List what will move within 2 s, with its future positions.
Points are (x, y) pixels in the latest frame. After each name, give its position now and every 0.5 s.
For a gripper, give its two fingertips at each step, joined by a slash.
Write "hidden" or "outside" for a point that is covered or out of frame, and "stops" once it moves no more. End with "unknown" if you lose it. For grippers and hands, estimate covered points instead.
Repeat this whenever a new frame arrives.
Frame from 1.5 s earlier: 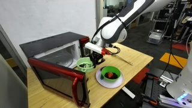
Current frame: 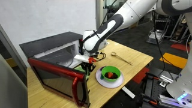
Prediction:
gripper: (89, 75)/(87, 74) (91, 76)/(84, 74) (90, 76)/(80, 74) (94, 71)/(83, 71) (103, 64)/(92, 67)

